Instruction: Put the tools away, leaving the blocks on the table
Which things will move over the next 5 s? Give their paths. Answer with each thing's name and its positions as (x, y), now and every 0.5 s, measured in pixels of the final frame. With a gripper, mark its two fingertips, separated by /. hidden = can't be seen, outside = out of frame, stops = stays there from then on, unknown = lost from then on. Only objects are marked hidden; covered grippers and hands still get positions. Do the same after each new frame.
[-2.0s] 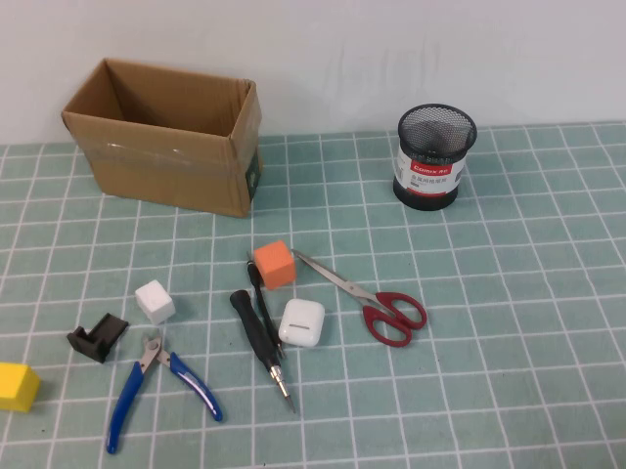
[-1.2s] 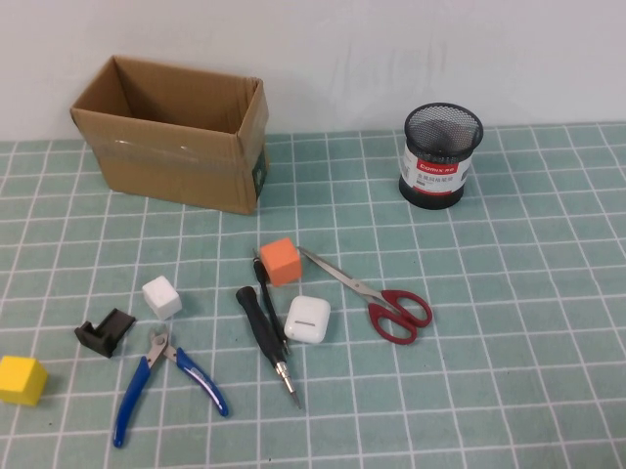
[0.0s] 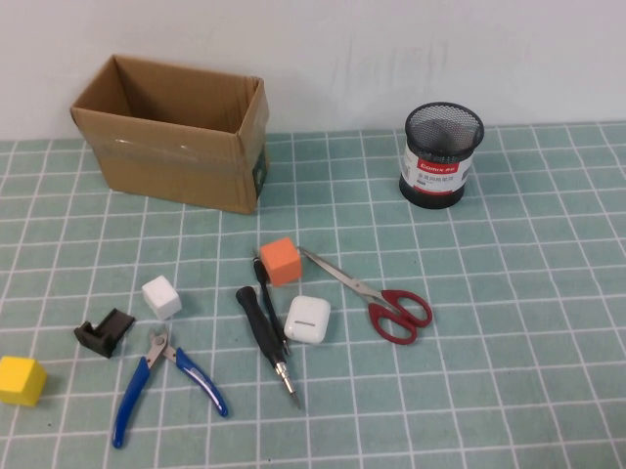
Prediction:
blue-handled pliers: (166, 379) (166, 379) (166, 379) (166, 379) (166, 379) (170, 373) (174, 313) (177, 179) (177, 104) (175, 70) (176, 54)
robot's left gripper: outside (32, 391)/(33, 391) (124, 380)/(124, 380) (121, 395)/(132, 397) (122, 395)/(150, 402) (125, 398)/(141, 403) (140, 345)/(146, 347) (132, 209)/(139, 213) (131, 101)/(137, 108) (144, 12)/(146, 20) outside/(167, 6)

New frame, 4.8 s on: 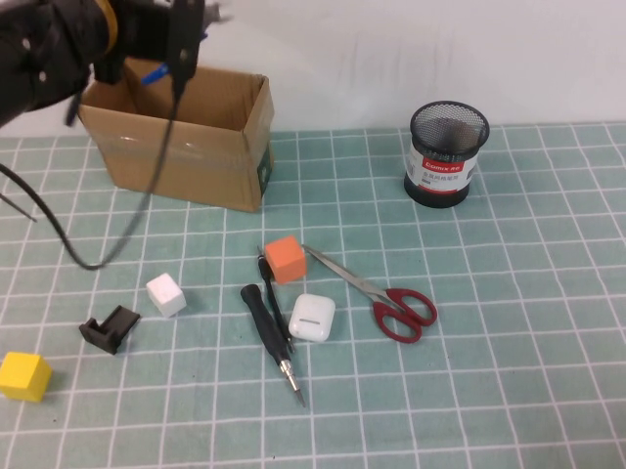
blue-handled pliers: (174, 49) (178, 61) (182, 74) (186, 86) hidden hidden hidden hidden hidden hidden hidden
robot's left gripper: outside (179, 38)/(176, 43) (176, 51)/(173, 56) (164, 47)/(162, 53) (164, 32)/(155, 66) outside (172, 63)/(172, 63) (248, 240)/(249, 240) (250, 301)/(251, 301) (261, 299)/(262, 299) (261, 324)/(285, 332)

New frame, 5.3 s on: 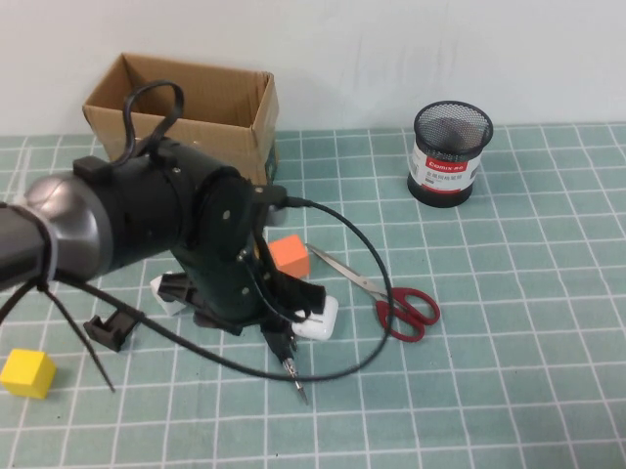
black screwdriver: (270, 335) (270, 335) (270, 335) (273, 339) (267, 342) (261, 346) (257, 345) (232, 289) (275, 218) (321, 179) (346, 171)
orange block: (286, 259) (286, 259) (286, 259) (286, 259) (286, 259) (292, 260) (301, 261) stops
thin black pen: (275, 298) (275, 298) (275, 298) (275, 298) (275, 298) (276, 300) (286, 300) stops
robot's left gripper: (248, 328)/(280, 331) (248, 313)/(279, 313) (246, 311)/(276, 310) (242, 321)/(273, 320) (243, 324)/(271, 323) (254, 330)/(267, 331) (257, 328)/(269, 331) (238, 259)/(251, 263) (261, 191)/(273, 197) (339, 117)/(351, 124) (348, 143)/(359, 150)

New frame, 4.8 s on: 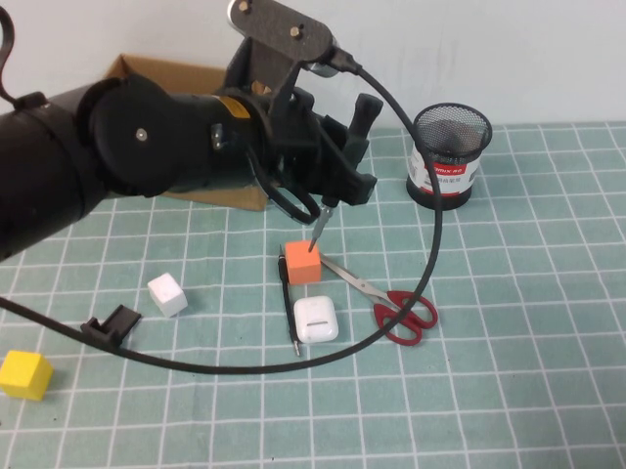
black screwdriver: (346, 161) (345, 186) (345, 205) (356, 178) (401, 67) (427, 65) (448, 62) (464, 59) (480, 55) (475, 71) (465, 92)
robot's left gripper: (347, 140)/(359, 147) (351, 182)/(360, 191) (352, 190)/(360, 201) (352, 183)/(360, 195) (412, 33)/(422, 41) (439, 63)/(448, 71) (446, 77)/(455, 87) (484, 68)/(494, 78) (486, 39)/(496, 49) (486, 23)/(495, 32) (476, 82)/(483, 90)

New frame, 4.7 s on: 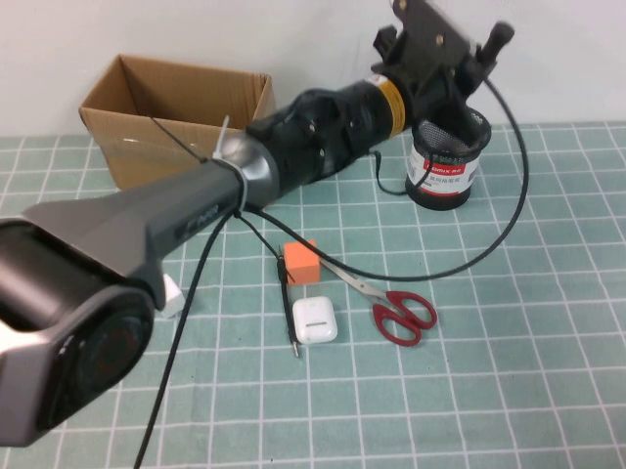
black screwdriver: (468, 82) (463, 99) (459, 115) (461, 135) (467, 145) stops
robot's left gripper: (481, 56)/(489, 65) (468, 92)/(475, 100) (465, 101)/(471, 109) (461, 100)/(472, 114) (465, 96)/(477, 111) outside outside outside (396, 202)/(396, 202) (315, 283)/(315, 283) (141, 318)/(141, 318)

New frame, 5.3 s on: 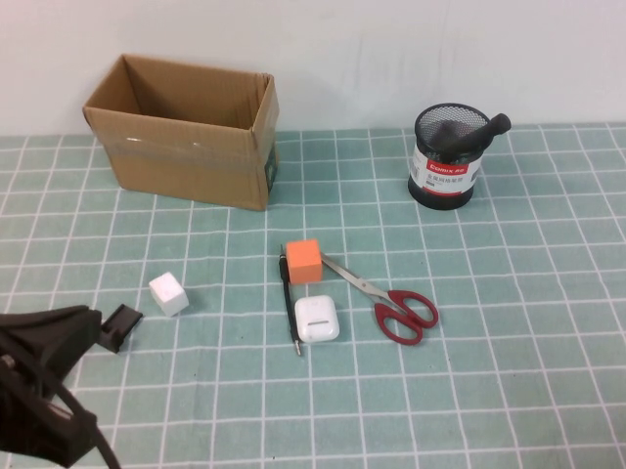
robot's left gripper: (94, 325)/(94, 325) (44, 314)/(44, 314) outside outside outside stops
robot's right gripper: outside outside outside outside outside outside outside outside outside outside (415, 231)/(429, 222)

